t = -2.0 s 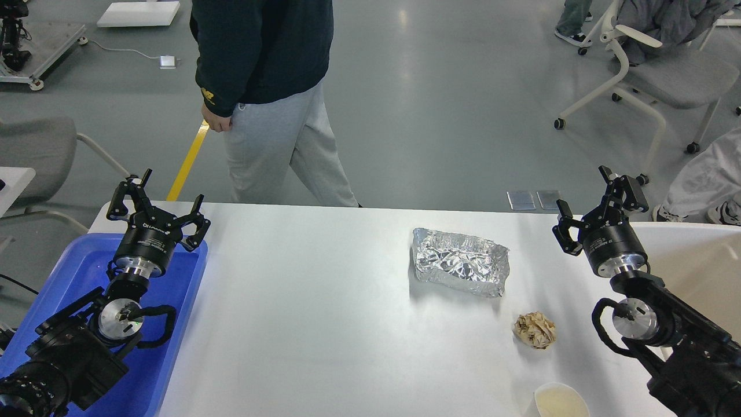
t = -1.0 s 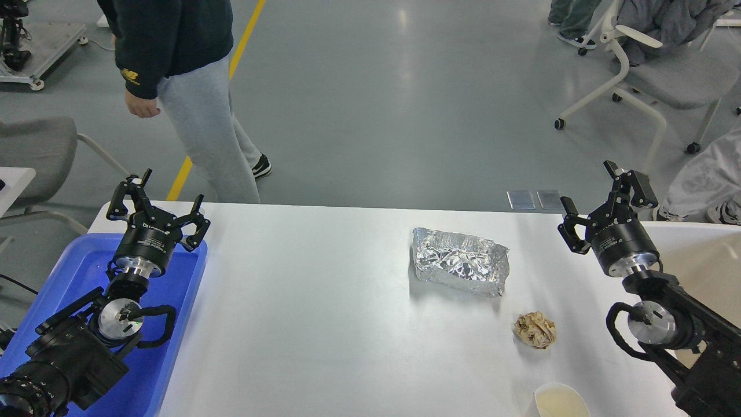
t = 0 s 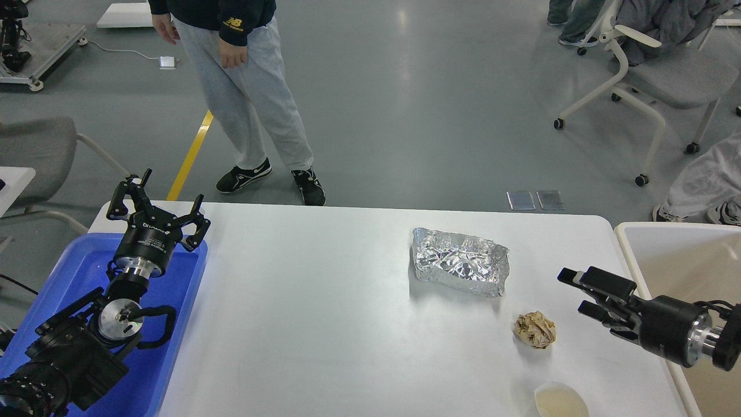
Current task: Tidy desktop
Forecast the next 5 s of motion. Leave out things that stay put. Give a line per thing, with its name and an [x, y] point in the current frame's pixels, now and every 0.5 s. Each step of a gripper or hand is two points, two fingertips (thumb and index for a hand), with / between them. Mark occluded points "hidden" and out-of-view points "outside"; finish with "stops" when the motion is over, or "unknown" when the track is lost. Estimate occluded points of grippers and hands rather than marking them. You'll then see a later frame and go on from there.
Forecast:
white paper cup: [557, 409] [557, 409] [557, 409] [557, 409] [557, 409] [556, 409] [555, 409] [554, 409] [553, 400] [571, 354] [607, 282]
hand on the left: [177, 36]/[173, 44] [194, 52]/[192, 60] outside outside outside outside outside outside outside outside outside
hand on the right: [222, 61]/[228, 67] [306, 56]/[311, 65] outside outside outside outside outside outside outside outside outside
robot's right gripper: [561, 263]/[577, 292] [576, 310]/[609, 327] [577, 347]/[613, 360] [569, 371]/[605, 378] [558, 381]/[592, 386] [559, 385]/[593, 386] [555, 393]/[588, 387] [555, 391]/[566, 387] [565, 383]/[565, 383] [578, 340]/[578, 340] [617, 271]/[617, 271]

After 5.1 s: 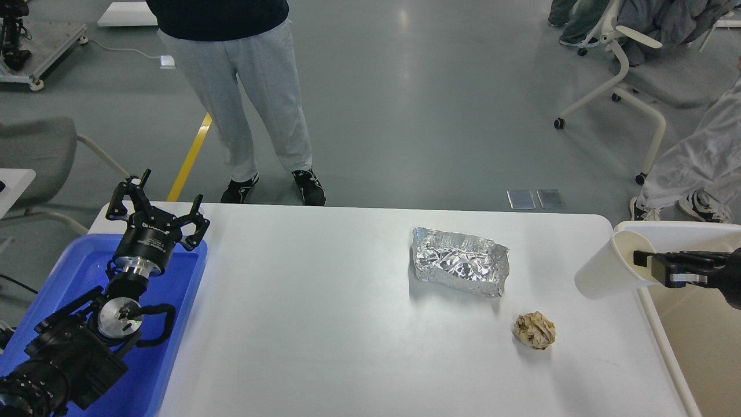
white paper cup: [615, 265] [650, 217] [684, 196] [727, 213] [740, 248] [740, 279] [740, 311] [739, 327] [735, 331] hidden hidden
robot's right gripper: [626, 249]/[626, 249] [658, 179]/[658, 179] [700, 171]/[700, 171] outside outside outside outside outside outside outside [709, 249]/[725, 291]

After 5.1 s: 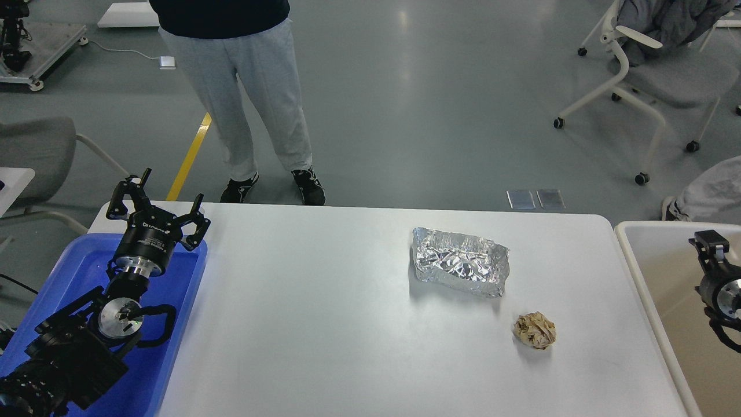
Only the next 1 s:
robot's right gripper: [707, 239]/[715, 282] [657, 154]/[628, 195] [624, 158]/[583, 191]

